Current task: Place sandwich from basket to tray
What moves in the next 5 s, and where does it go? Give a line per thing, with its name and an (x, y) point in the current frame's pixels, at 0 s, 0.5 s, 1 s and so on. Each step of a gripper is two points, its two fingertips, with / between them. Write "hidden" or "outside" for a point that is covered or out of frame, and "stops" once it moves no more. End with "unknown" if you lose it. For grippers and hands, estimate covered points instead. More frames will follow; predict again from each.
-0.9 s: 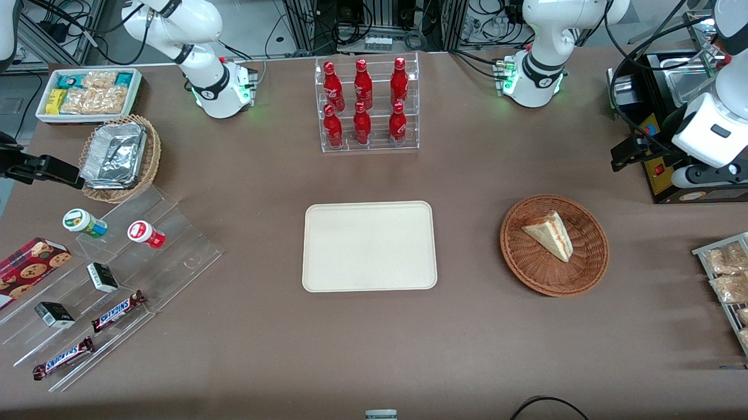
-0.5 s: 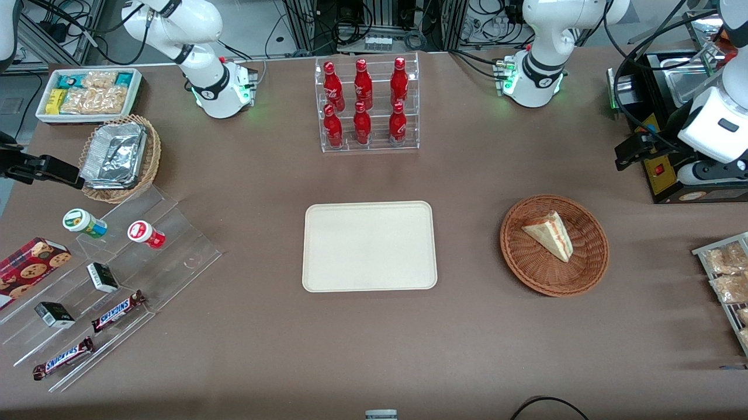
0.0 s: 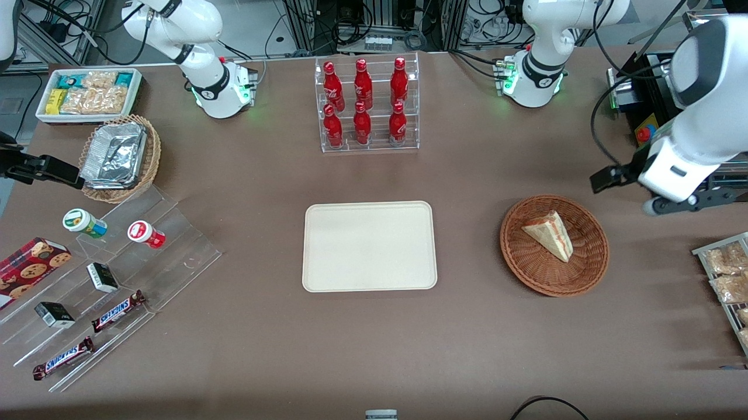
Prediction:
triangular sandwich: (550, 236) (550, 236) (550, 236) (550, 236) (550, 236) (550, 236) (553, 238) (556, 240) (531, 239) (478, 237) (429, 240)
gripper: (597, 189)/(640, 181) (572, 214)/(606, 199) (561, 225)/(588, 205) (552, 230)/(575, 208) (543, 232)/(565, 211) (539, 232)/(556, 213) (544, 229)/(550, 221) (550, 229)/(553, 226) (533, 219)/(538, 216) (472, 211)/(477, 209) (416, 219)/(421, 218)

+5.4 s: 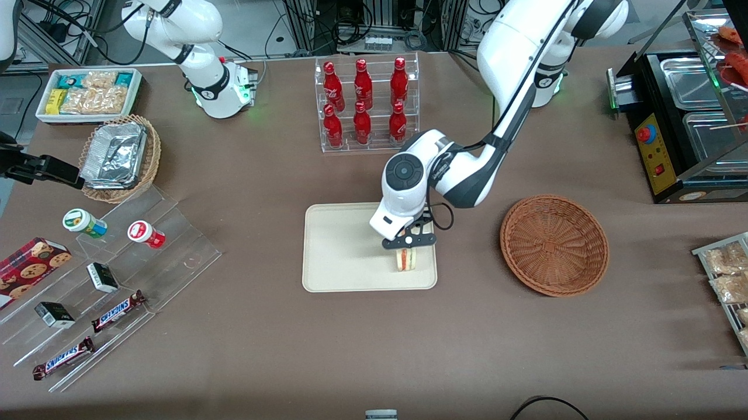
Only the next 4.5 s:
gripper: (403, 229)/(409, 229) (401, 233)/(406, 232) (396, 234)/(407, 233) (383, 235)/(413, 233) (378, 238)/(410, 236) (386, 234)/(420, 230) (444, 249)/(481, 241) (511, 243)/(549, 237) (560, 204)/(602, 199) (596, 157)/(644, 153)

